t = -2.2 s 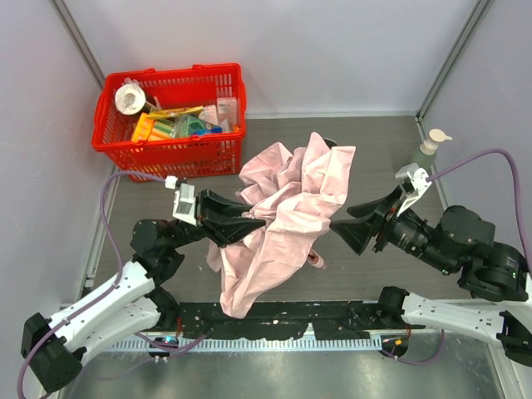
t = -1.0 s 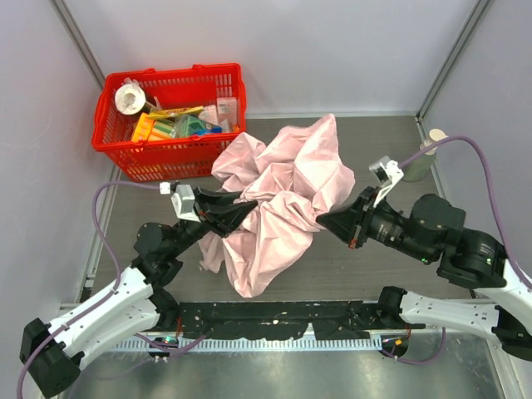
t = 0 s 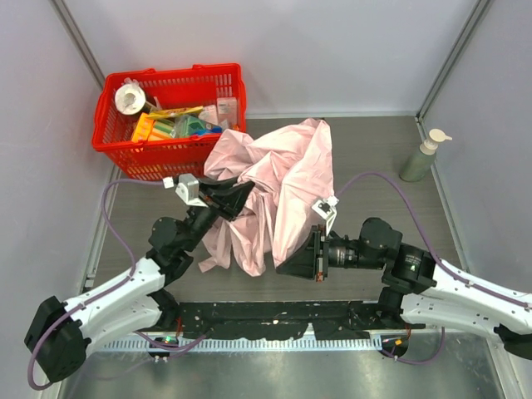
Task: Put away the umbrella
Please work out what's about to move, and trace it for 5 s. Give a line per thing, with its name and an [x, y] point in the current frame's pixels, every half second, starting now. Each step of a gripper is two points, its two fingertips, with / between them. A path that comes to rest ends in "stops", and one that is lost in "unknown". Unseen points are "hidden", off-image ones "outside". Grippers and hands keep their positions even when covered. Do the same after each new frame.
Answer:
pink folding umbrella: [271, 191] [264, 190] [264, 194] [264, 200] [264, 201] [272, 197] [275, 218] [267, 229] [260, 240] [254, 245] [249, 243]
robot's left gripper: [245, 175]/[250, 179] [240, 171]/[244, 174] [235, 174]/[239, 177] [241, 185]/[245, 189] [244, 185]/[247, 190] [253, 179]/[256, 184] [252, 206]/[254, 213] [255, 218]/[257, 226] [259, 227]/[260, 235] [266, 224]/[266, 231] [267, 219]/[267, 226]
robot's right gripper: [277, 270]/[277, 270] [264, 276]/[267, 272] [321, 247]/[329, 238] [310, 229]/[320, 208] [286, 235]/[286, 235] [265, 277]/[267, 270] [313, 265]/[321, 246] [313, 244]/[323, 222] [282, 251]/[294, 226] [270, 251]/[284, 225] [264, 243]/[282, 220]

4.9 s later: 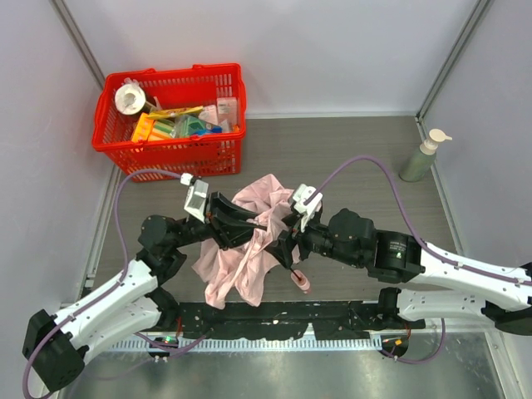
pink folding umbrella: [249, 243] [245, 244] [239, 245] [238, 245] [242, 244] [270, 239] [290, 233] [300, 227] [314, 223] [332, 209] [348, 198]
robot's left gripper: [267, 220]/[267, 227] [270, 214]/[269, 220] [270, 213]/[269, 218] [271, 211]/[270, 216] [275, 211]/[275, 216] [260, 183]/[272, 199] [251, 197]/[264, 202] [310, 208]/[310, 208] [307, 201]/[322, 208] [280, 191]/[295, 197] [304, 219]/[328, 233]
robot's right gripper: [264, 243]/[282, 220] [256, 240]/[275, 217] [251, 239]/[270, 215] [249, 238]/[258, 222] [254, 237]/[260, 226] [282, 241]/[288, 234] [305, 225]/[314, 219] [308, 226]/[317, 220] [320, 221]/[330, 216] [337, 195]/[349, 195] [344, 189]/[356, 191]

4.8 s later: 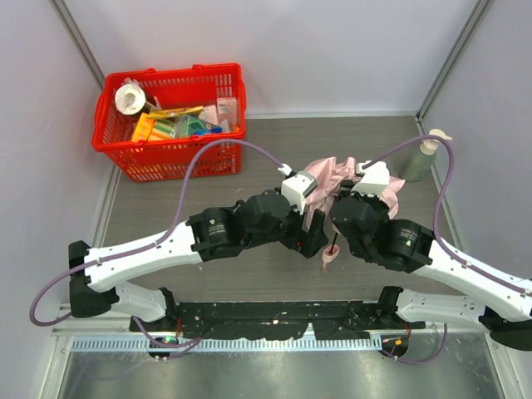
pink folding umbrella: [346, 199] [340, 204] [339, 204] [347, 198] [383, 130] [343, 162] [323, 189] [320, 202] [312, 208] [298, 212] [293, 213]
robot's left gripper: [303, 221]/[327, 237] [318, 215]/[322, 218] [292, 211]/[292, 211] [254, 196]/[271, 203] [212, 193]/[238, 200] [207, 215]/[229, 222] [200, 220]/[222, 227] [207, 228]/[229, 229] [229, 257]/[247, 248] [244, 241]/[254, 223] [246, 230]/[254, 209]
robot's right gripper: [341, 190]/[353, 191] [343, 192]/[354, 193] [328, 216]/[337, 211] [341, 211]/[350, 206] [367, 120]/[379, 118] [320, 172]/[322, 167] [285, 218]/[288, 212] [287, 231]/[291, 224] [281, 233]/[287, 228] [262, 236]/[267, 231] [260, 235]/[265, 231]

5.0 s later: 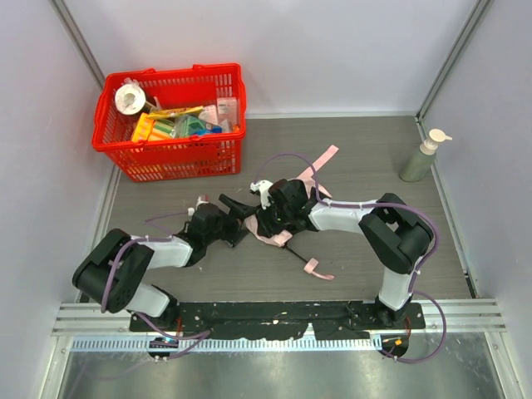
pink folding umbrella: [293, 213] [294, 213] [299, 219] [303, 224] [305, 227] [306, 229] [302, 231] [297, 235] stops
robot's left gripper: [247, 229]/[255, 208] [253, 225]/[259, 212] [256, 230]/[264, 213] [262, 241]/[271, 221] [268, 235]/[274, 221] [269, 230]/[271, 226] [267, 231]/[271, 227] [267, 231]/[271, 228] [265, 230]/[269, 227] [264, 230]/[267, 227] [260, 227]/[264, 225]
robot's right gripper: [260, 235]/[265, 231] [261, 234]/[267, 230] [266, 239]/[271, 234] [271, 243]/[276, 238] [272, 245]/[278, 240] [272, 247]/[277, 241] [281, 242]/[298, 234] [285, 230]/[295, 226] [302, 260]/[303, 260] [285, 217]/[303, 221] [278, 228]/[294, 239]

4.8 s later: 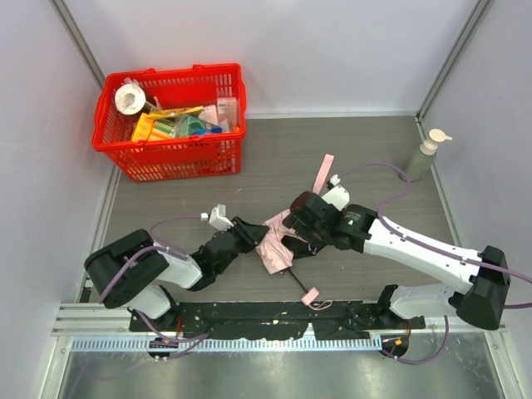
robot's right gripper: [285, 222]/[301, 233] [278, 227]/[290, 238] [286, 230]/[294, 239] [295, 237]/[295, 237] [292, 246]/[292, 246] [285, 249]/[290, 245] [282, 249]/[296, 248] [277, 237]/[288, 235] [269, 272]/[269, 272] [294, 214]/[311, 212] [292, 263]/[300, 261]

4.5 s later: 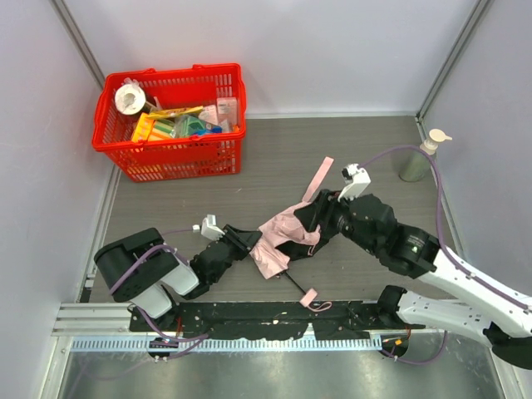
robot's right gripper: [295, 212]/[311, 210] [292, 265]/[300, 263] [308, 214]/[328, 218] [305, 193]/[327, 202] [321, 222]/[321, 222] [320, 212]/[320, 212] [323, 255]/[324, 256] [324, 242]/[337, 248] [305, 226]/[319, 223] [259, 271]/[271, 255] [265, 251]/[273, 242]

